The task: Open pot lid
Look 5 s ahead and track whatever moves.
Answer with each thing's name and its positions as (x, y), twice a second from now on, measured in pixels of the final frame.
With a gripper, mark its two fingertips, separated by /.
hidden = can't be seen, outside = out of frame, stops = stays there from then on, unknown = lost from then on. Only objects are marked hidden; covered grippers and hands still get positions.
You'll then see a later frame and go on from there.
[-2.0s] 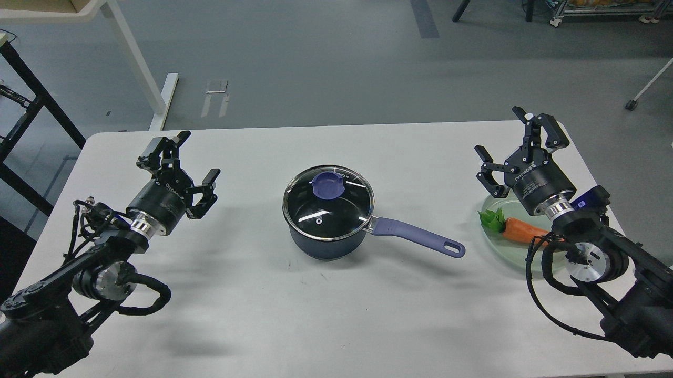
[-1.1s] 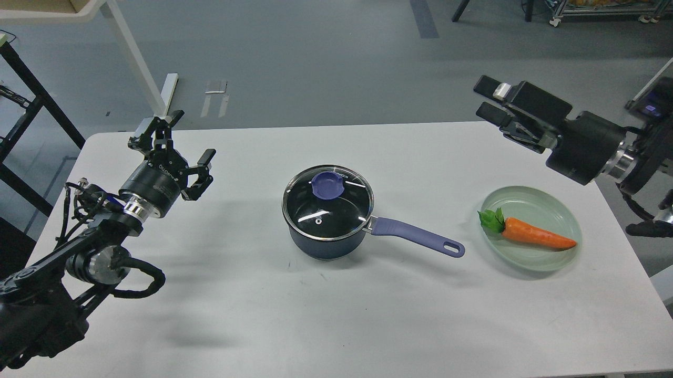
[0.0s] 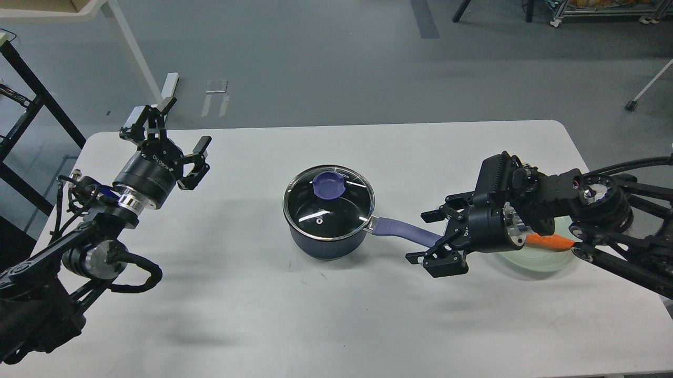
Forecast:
glass lid with purple knob: (328, 202) (328, 202) (328, 202) (329, 201) (329, 201) (328, 201) (328, 201) (328, 201) (317, 181) (228, 187) (200, 226)
robot's left gripper: (174, 99)/(207, 135) (173, 98)/(207, 134) (173, 96)/(207, 133) (249, 102)/(249, 131) (334, 156)/(308, 132) (348, 196)/(329, 159) (342, 204)/(323, 168) (342, 201)/(333, 185) (329, 178)/(320, 161) (236, 179)/(225, 163) (198, 221)/(185, 207)
robot's right gripper: (405, 258)/(419, 222) (412, 251)/(422, 229) (412, 246)/(418, 232) stops

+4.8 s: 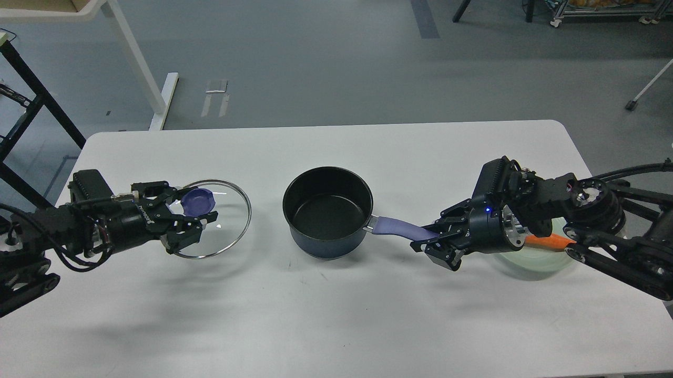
glass lid with purple knob: (208, 218) (186, 239) (188, 243) stops
robot's left gripper: (213, 214)/(201, 199) (196, 235)/(181, 218) (198, 246)/(177, 224) (198, 245)/(171, 219) (193, 175)/(163, 173) (131, 86)/(142, 126) (125, 77)/(149, 118) stops
robot's right gripper: (411, 246)/(415, 236) (412, 245)/(416, 236) (411, 245)/(416, 236) (411, 245)/(415, 236) (410, 246)/(415, 236) (410, 247)/(415, 236) (409, 255)/(420, 229) (409, 261)/(425, 227) (411, 260)/(419, 243) (416, 255)/(417, 253) (413, 267)/(426, 240)

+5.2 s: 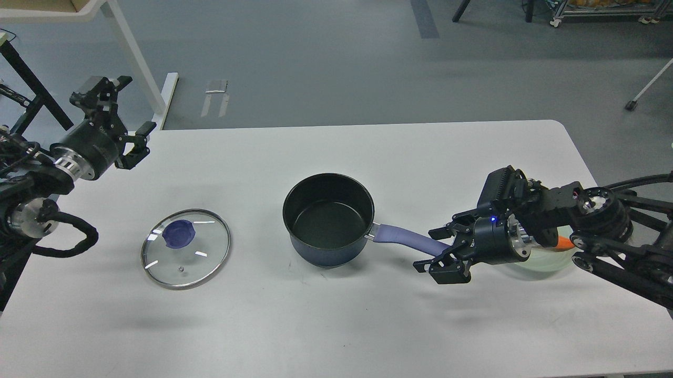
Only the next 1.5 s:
robot's left gripper: (128, 78)/(151, 120) (130, 77)/(154, 119) (135, 78)/(159, 120) (142, 80)/(168, 121)
robot's right gripper: (414, 270)/(431, 235) (413, 215)/(435, 188) (475, 38)/(470, 73) (517, 36)/(481, 79)

